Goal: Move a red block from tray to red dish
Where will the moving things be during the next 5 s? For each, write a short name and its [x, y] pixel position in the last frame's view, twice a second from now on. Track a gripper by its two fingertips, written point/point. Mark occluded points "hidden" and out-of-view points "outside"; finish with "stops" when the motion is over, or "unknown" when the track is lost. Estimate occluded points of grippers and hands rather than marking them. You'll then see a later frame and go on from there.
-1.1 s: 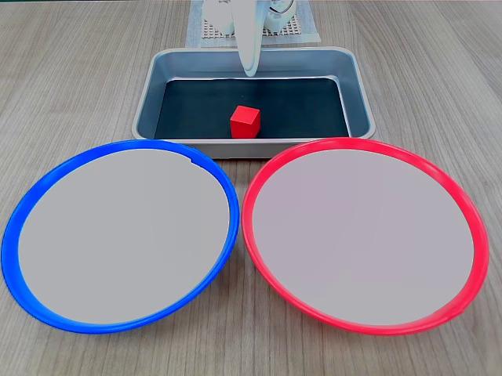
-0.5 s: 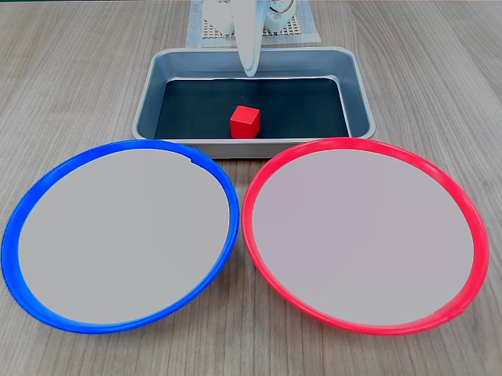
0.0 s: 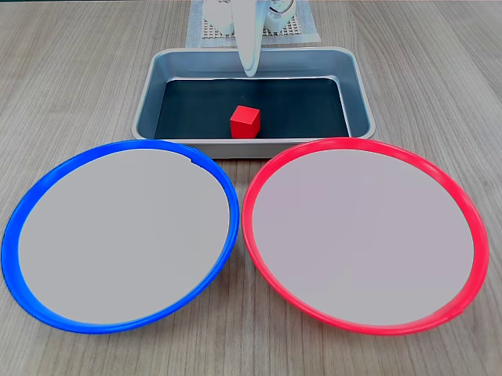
red block: [246, 122] [246, 122] [246, 122] [246, 122] [246, 122] [245, 123] [244, 123] [261, 114] [338, 78] [402, 219] [343, 227]
white robot gripper: [248, 69]/[250, 75] [242, 66]/[245, 72] [219, 44]/[223, 55] [213, 24]/[223, 44] [222, 97]/[233, 78] [224, 131]/[236, 98] [238, 142]/[248, 111] [261, 130]/[265, 104] [344, 94]/[335, 67] [419, 240]/[395, 202] [359, 249]/[343, 204]

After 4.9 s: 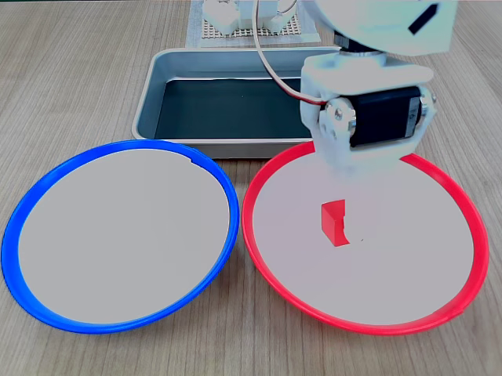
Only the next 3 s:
red block: [342, 222] [347, 248] [348, 252] stops
white robot gripper: [356, 243]/[342, 206] [370, 272]/[345, 195] [405, 245]/[346, 160] outside [255, 62]/[257, 70] [252, 69]/[254, 75] [252, 69]/[254, 75]

